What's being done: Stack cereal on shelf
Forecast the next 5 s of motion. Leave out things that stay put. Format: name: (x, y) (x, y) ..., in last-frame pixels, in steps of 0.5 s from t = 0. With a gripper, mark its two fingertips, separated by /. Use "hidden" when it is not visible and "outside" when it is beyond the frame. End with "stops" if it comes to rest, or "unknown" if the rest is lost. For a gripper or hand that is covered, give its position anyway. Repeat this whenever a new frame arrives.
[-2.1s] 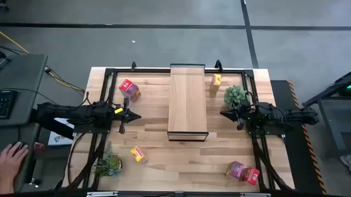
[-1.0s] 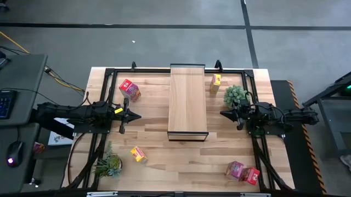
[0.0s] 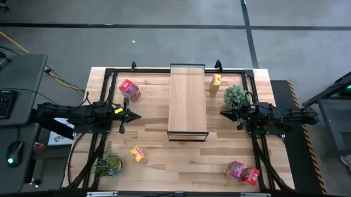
robot's left gripper: (141, 117)/(141, 117) (141, 117)/(141, 117) (141, 117)/(141, 117) (141, 117)/(141, 117) (141, 117)/(141, 117) (141, 117)/(141, 117) (141, 117)/(141, 117) (141, 117)/(141, 117) (141, 116)/(141, 117) (141, 112)/(141, 112) (141, 107)/(139, 116)

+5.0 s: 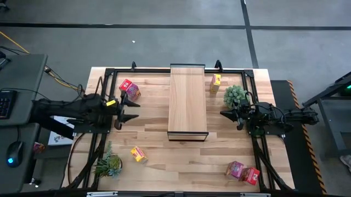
yellow cereal box: (139, 155) (139, 155) (139, 155) (139, 155) (140, 154) (140, 150) (141, 146) (153, 120) (165, 94) (178, 68) (178, 69)
robot's left gripper: (141, 107)/(139, 116) (143, 133)/(136, 144) (139, 152)/(131, 163) (143, 151)/(135, 161) (143, 150)/(136, 159) (142, 152)/(136, 159) (142, 139)/(139, 143) (168, 64)/(169, 69) (174, 57)/(177, 60) (175, 65)/(177, 69) (176, 65)/(177, 69)

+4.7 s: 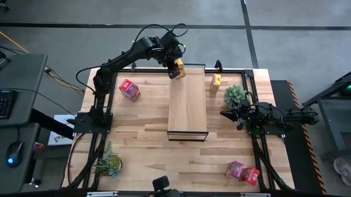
robot's left gripper: (176, 65)/(177, 69) (176, 65)/(178, 69) (176, 63)/(179, 69) (178, 53)/(181, 60) (168, 52)/(168, 52) (164, 61)/(164, 61) (172, 67)/(172, 67) (174, 73)/(174, 73) (175, 79)/(175, 79) (168, 69)/(168, 69) (171, 69)/(171, 69)

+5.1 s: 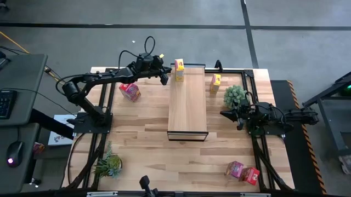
robot's left gripper: (171, 69)/(171, 69) (173, 67)/(173, 67) (174, 67)/(174, 67) (165, 55)/(165, 55) (163, 76)/(163, 76) (160, 78)/(160, 78) (159, 80)/(159, 80) stops
robot's right gripper: (220, 113)/(220, 113) (220, 113)/(220, 113) (220, 113)/(220, 113) (220, 113)/(220, 113) (220, 111)/(220, 111) (232, 96)/(232, 96) (223, 72)/(223, 72) (221, 66)/(223, 66) (221, 77)/(233, 76) (210, 78)/(221, 77) (211, 79)/(222, 79)

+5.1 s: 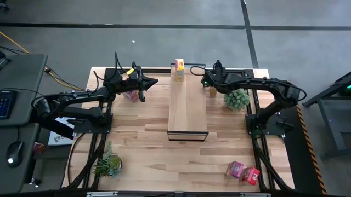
yellow cereal box: (215, 84) (215, 84) (215, 84) (215, 79) (212, 71) (205, 71) (198, 72) (195, 71) stops
robot's right gripper: (212, 79)/(223, 79) (213, 78)/(222, 79) (215, 79)/(221, 80) (217, 76)/(222, 76) (213, 66)/(218, 65) (198, 66)/(203, 65) (194, 67)/(200, 66) (193, 67)/(198, 65) (192, 66)/(197, 64) (189, 64)/(198, 61) (197, 60)/(206, 55)

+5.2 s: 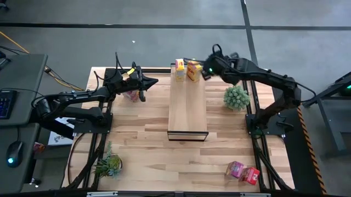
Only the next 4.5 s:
robot's right gripper: (212, 64)/(218, 62) (209, 71)/(209, 71) (200, 68)/(200, 68) (198, 72)/(198, 72) (197, 73)/(197, 73) (196, 73)/(196, 73) (197, 76)/(197, 76) (196, 75)/(196, 75) (198, 72)/(198, 72) (195, 72)/(195, 72)

